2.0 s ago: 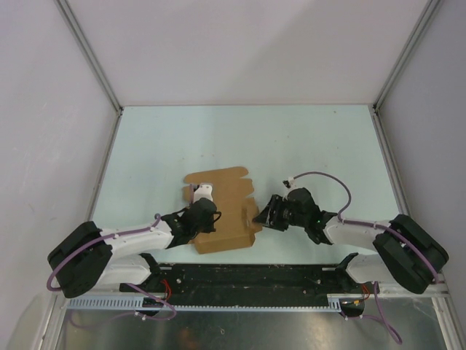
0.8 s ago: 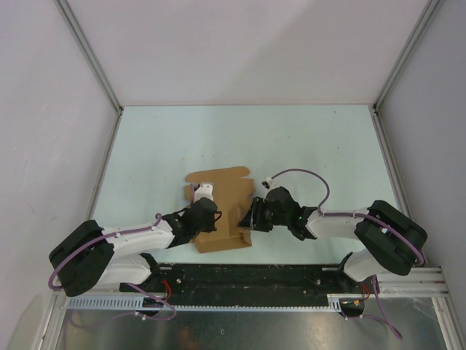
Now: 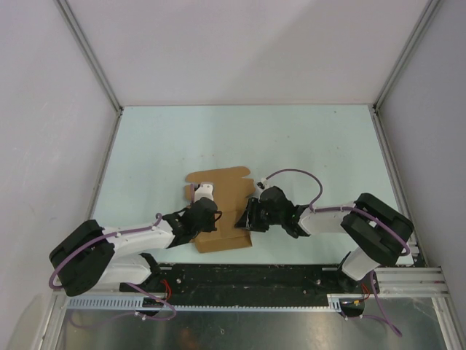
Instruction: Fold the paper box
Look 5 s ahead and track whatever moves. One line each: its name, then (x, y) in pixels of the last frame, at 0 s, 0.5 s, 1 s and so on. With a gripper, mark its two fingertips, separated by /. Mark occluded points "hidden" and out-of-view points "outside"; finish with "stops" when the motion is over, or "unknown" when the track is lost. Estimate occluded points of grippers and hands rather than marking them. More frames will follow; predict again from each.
robot's left gripper: (213, 219)/(214, 219) (214, 213)/(215, 213) (188, 207)/(204, 206) (174, 219)/(193, 213) (172, 230)/(189, 223) (173, 231)/(186, 225) (166, 215)/(183, 206) (160, 218)/(177, 209) stops
robot's right gripper: (236, 225)/(243, 227) (244, 212)/(257, 213) (247, 219)/(261, 219) (244, 217)/(259, 218) (239, 215)/(255, 215) (239, 217)/(255, 217) (239, 217)/(255, 217) (236, 215)/(252, 214) (238, 219)/(254, 218) (241, 218)/(257, 217) (248, 200)/(264, 203)

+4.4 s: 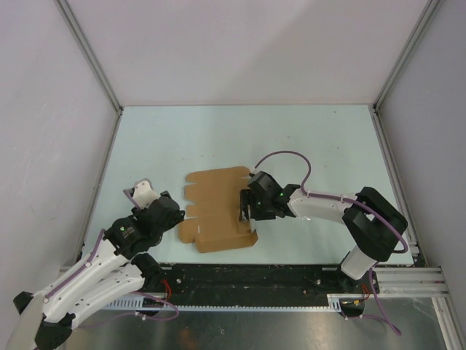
brown cardboard box blank: (220, 209) (220, 209) (220, 209) (220, 209) (218, 209) (225, 208) (236, 207) (242, 207) stops
robot's left gripper: (160, 219)/(177, 210) (160, 218)/(177, 210) (160, 218)/(177, 210) (160, 218)/(177, 210) (160, 218)/(177, 209) (173, 220)/(191, 212) (178, 223)/(192, 218) (185, 232)/(198, 228) (196, 229)/(208, 225) (201, 229)/(212, 225) (205, 230)/(213, 226)
robot's right gripper: (241, 219)/(257, 218) (247, 201)/(264, 203) (253, 198)/(265, 201) (248, 199)/(255, 201) (250, 203)/(251, 203) (261, 198)/(261, 198) (272, 198)/(272, 198) stops

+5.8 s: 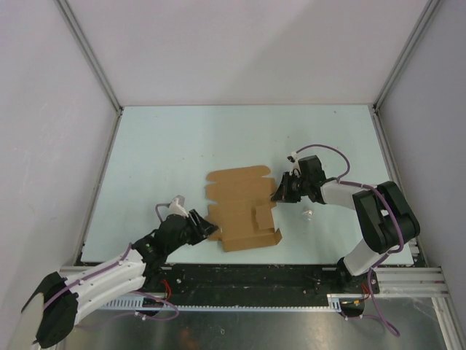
robot's left gripper: (209, 230)/(216, 226) (213, 225)/(219, 222) (215, 224)/(221, 221) (219, 224)/(229, 221) (224, 225)/(233, 223) (226, 224)/(236, 221) (223, 208)/(234, 207) (211, 203)/(224, 202) (205, 199)/(219, 197) stops
robot's right gripper: (272, 199)/(272, 199) (272, 200)/(272, 200) (271, 200)/(271, 200) (270, 200)/(270, 200) (270, 200)/(270, 200) (270, 200)/(270, 200) (271, 201)/(271, 201) (280, 196)/(291, 197) (274, 227)/(290, 235) (259, 246)/(272, 256) (255, 240)/(263, 250)

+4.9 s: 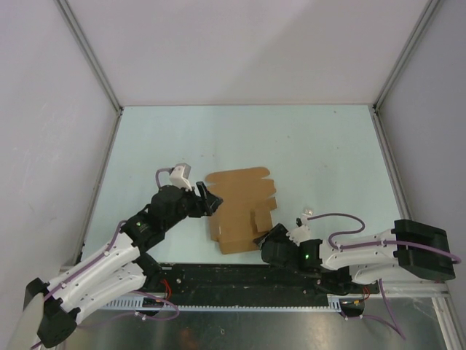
brown cardboard box blank: (242, 210) (242, 208) (243, 207) (242, 206) (243, 205) (249, 202) (253, 201) (253, 201) (253, 200) (258, 193) (255, 198)
robot's right gripper: (255, 240)/(264, 250) (276, 228)/(282, 237) (282, 227)/(291, 238) (265, 232)/(272, 240) (261, 231)/(264, 236) (291, 216)/(291, 216) (286, 222)/(292, 230) (278, 220)/(282, 226) (280, 219)/(282, 221) (284, 205)/(284, 205) (284, 199)/(284, 199)

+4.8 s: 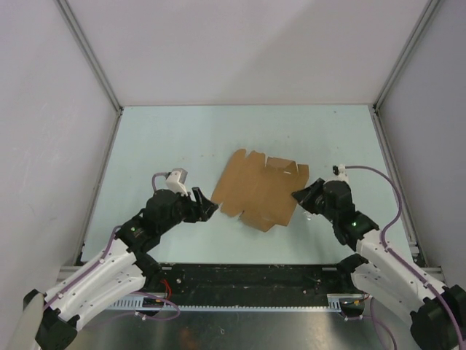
brown cardboard box blank: (261, 189) (248, 211) (255, 219) (254, 219) (251, 220) (243, 224) (236, 228) (235, 229) stops
robot's left gripper: (202, 205)/(216, 205) (200, 206)/(215, 207) (206, 220)/(220, 222) (214, 222)/(224, 225) (219, 226)/(226, 227) stops
robot's right gripper: (293, 194)/(293, 194) (282, 198)/(282, 198) (287, 201)/(287, 201) (280, 198)/(280, 198) (276, 197)/(276, 197) (266, 199)/(266, 199) (255, 199)/(255, 199) (252, 200)/(252, 200) (248, 198)/(248, 198) (243, 197)/(247, 194) (241, 201)/(247, 197)

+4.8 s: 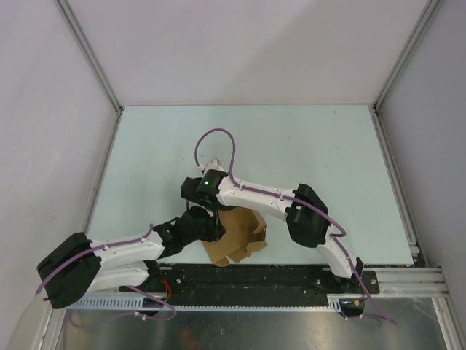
brown cardboard box blank: (232, 231) (234, 230) (245, 220) (248, 218) (248, 218) (248, 218) (247, 217) (243, 218) (246, 216) (250, 221) (252, 223)
robot's left gripper: (219, 229)/(225, 230) (219, 229)/(226, 230) (220, 229)/(226, 230) (220, 229)/(226, 230) (220, 229)/(226, 230) (220, 229)/(226, 230) (220, 229)/(226, 230) (219, 207)/(228, 209) (198, 197)/(209, 198) (197, 203)/(207, 203) (197, 206)/(208, 206)
robot's right gripper: (242, 200)/(247, 196) (244, 202)/(252, 197) (269, 190)/(281, 188) (285, 206)/(300, 214) (287, 217)/(297, 230) (273, 231)/(284, 242) (283, 235)/(284, 236) (291, 228)/(291, 228) (292, 207)/(292, 207) (295, 206)/(295, 206) (292, 205)/(303, 205)

